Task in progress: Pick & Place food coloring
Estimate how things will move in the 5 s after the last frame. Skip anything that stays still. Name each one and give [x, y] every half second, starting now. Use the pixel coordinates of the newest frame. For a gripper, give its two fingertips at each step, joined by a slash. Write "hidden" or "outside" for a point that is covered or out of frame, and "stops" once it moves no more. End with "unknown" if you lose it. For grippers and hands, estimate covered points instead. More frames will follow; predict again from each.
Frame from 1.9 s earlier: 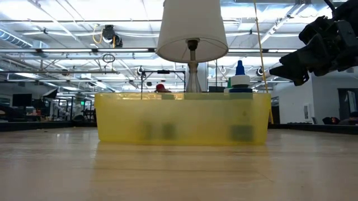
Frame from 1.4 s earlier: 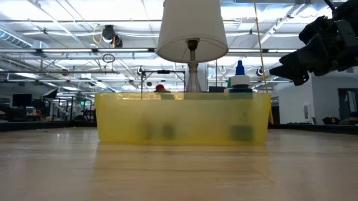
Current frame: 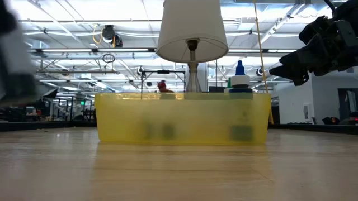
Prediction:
black-capped food coloring bottle: [12, 57] hidden hidden hidden [139, 26] [123, 72] [120, 101] [123, 105] stops
robot's left gripper: outside outside outside outside [146, 15]/[152, 4] [122, 78]/[131, 74] [119, 109]/[129, 107] [125, 84]/[147, 69] [128, 4]/outside outside [98, 35]/[76, 8]

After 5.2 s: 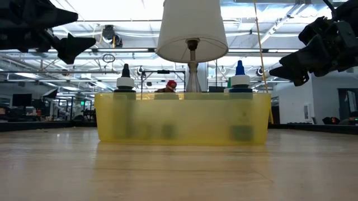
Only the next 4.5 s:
robot's left gripper: [99, 38]/[80, 15] [97, 51]/[76, 31] stops

